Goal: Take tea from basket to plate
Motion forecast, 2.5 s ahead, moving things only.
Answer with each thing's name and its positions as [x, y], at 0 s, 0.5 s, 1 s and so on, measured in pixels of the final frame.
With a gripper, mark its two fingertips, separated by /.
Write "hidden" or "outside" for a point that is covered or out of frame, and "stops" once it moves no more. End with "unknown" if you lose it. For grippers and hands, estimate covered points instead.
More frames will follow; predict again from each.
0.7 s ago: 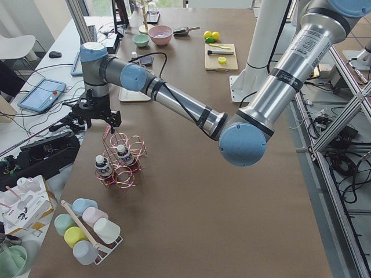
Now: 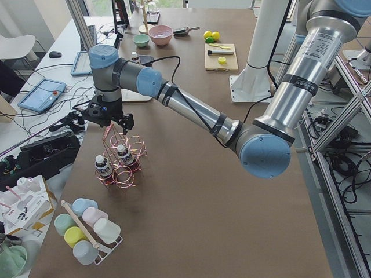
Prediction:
robot's left gripper: [125, 134]/[104, 127] [136, 158]/[120, 144] [150, 185]/[142, 166] [152, 197]/[153, 175] [157, 200]/[159, 178] [162, 203]/[164, 180]

